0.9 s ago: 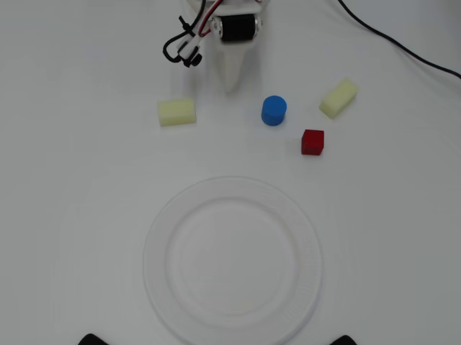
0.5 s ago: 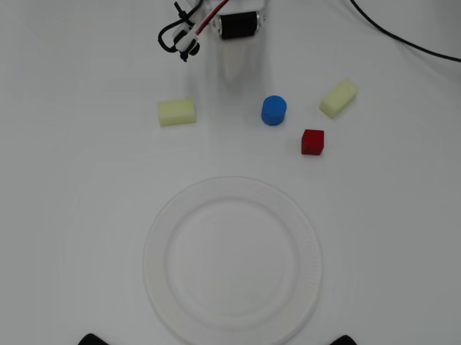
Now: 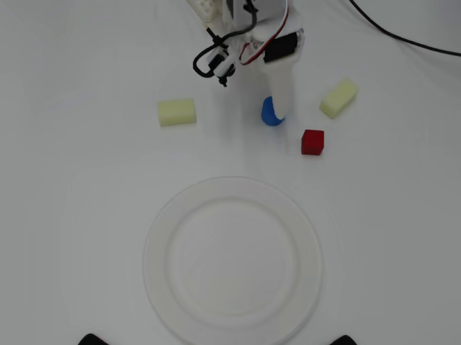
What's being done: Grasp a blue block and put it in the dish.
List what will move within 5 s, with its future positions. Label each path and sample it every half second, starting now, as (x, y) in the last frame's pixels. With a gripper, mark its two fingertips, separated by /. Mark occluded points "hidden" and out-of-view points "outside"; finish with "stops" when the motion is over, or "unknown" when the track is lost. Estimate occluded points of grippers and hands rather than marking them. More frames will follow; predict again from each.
blue cylindrical block: (274, 111) (274, 111) (271, 108) (249, 114) (192, 178) (210, 202) (222, 216) stops
gripper: (259, 75)/(277, 111) (262, 95)/(281, 132) (263, 97)/(268, 107) (241, 114)/(245, 120) (188, 181)/(190, 188) (212, 203)/(215, 211) (211, 181)/(223, 225) (205, 91)/(216, 121) (217, 74)/(219, 85) (219, 70)/(219, 70) (220, 71)/(220, 75)

